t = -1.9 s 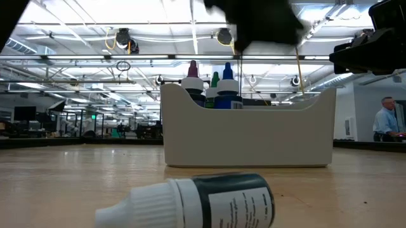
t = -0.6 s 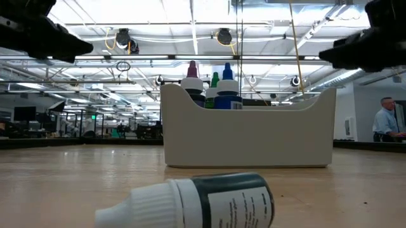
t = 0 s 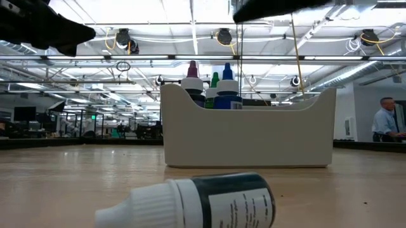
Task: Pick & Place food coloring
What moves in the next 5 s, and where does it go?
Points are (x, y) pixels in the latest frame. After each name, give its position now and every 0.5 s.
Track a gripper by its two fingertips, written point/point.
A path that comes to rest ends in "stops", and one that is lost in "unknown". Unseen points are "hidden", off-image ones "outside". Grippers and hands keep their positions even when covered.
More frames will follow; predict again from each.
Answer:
small white-capped food coloring bottle: (190, 206) (190, 206) (190, 206) (183, 165) (178, 132) hidden hidden hidden (159, 4) (158, 6) (158, 8)
robot's left gripper: (96, 32)/(94, 31) (96, 31)/(94, 29) (96, 29)/(94, 27) (96, 29)/(94, 27) (87, 23)/(83, 21) outside (165, 14)/outside (163, 17)/outside (163, 10)/outside (162, 8)/outside (156, 2)/(155, 1)
robot's right gripper: (240, 20)/(238, 21) (227, 53)/(184, 61) outside/(163, 200) outside (143, 67)/(145, 68) outside outside (154, 5)/(157, 3) (156, 11)/(159, 8) (152, 10)/(155, 7) (152, 8)/(155, 6)

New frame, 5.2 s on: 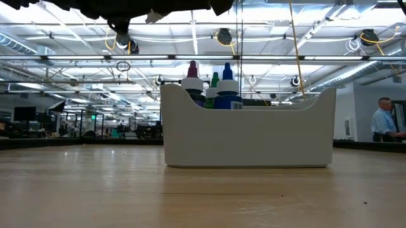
robot's left gripper: (156, 3)/(155, 1) outside outside outside outside outside outside outside outside outside outside
robot's right gripper: (152, 8)/(155, 6) outside outside outside outside outside outside outside outside stops

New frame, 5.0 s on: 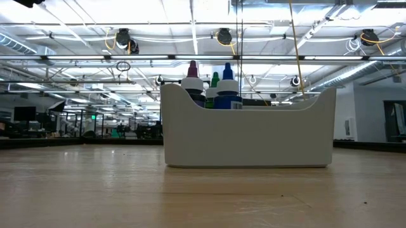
small white-capped food coloring bottle: hidden hidden hidden hidden hidden (269, 53) (277, 79) (279, 93) (280, 98) (265, 111) (260, 111)
robot's left gripper: outside outside outside outside outside (266, 47)/(263, 46) (278, 76)/(274, 79) (280, 88)/(276, 91) (282, 97)/(277, 100) (261, 112)/(256, 114) (256, 112)/(251, 115)
robot's right gripper: outside outside outside outside outside outside outside (292, 3)/outside (292, 6)/(296, 1) stops

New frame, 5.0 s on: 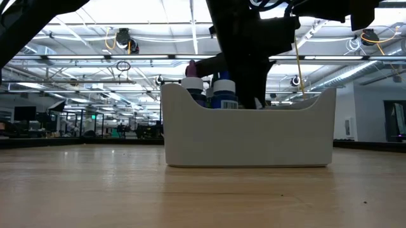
small white-capped food coloring bottle: (260, 111) (269, 85) (264, 90) (258, 97) (255, 104) (255, 106) (258, 105) (260, 111) hidden hidden hidden
robot's left gripper: (256, 112)/(251, 115) (274, 82)/(269, 86) (264, 86)/(260, 88) (254, 94)/(252, 95) (253, 103)/(251, 104) (251, 108)/(249, 109) (255, 107)/(252, 109) (259, 115)/(256, 117) (254, 117)/(251, 119) (252, 125)/(249, 128) (252, 127)/(247, 129)

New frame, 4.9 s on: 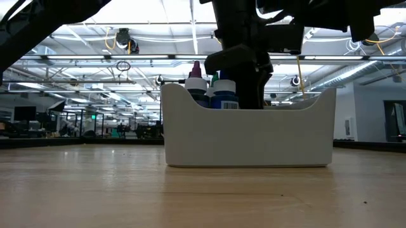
robot's left gripper: (251, 127)/(247, 129) (254, 126)/(248, 130) (219, 31)/(211, 27) outside (113, 14)/(113, 14) (109, 47)/(109, 47) (107, 52)/(107, 52) (90, 39)/(90, 39) (87, 51)/(87, 51) (91, 58)/(91, 58) (93, 50)/(92, 50)
robot's right gripper: (295, 15)/(299, 9) (296, 16)/(300, 10) (296, 15)/(300, 10) outside (316, 24)/(316, 24) (310, 60)/(310, 60) (308, 60)/(308, 60) (326, 52)/(326, 52) (330, 55)/(330, 55) stops

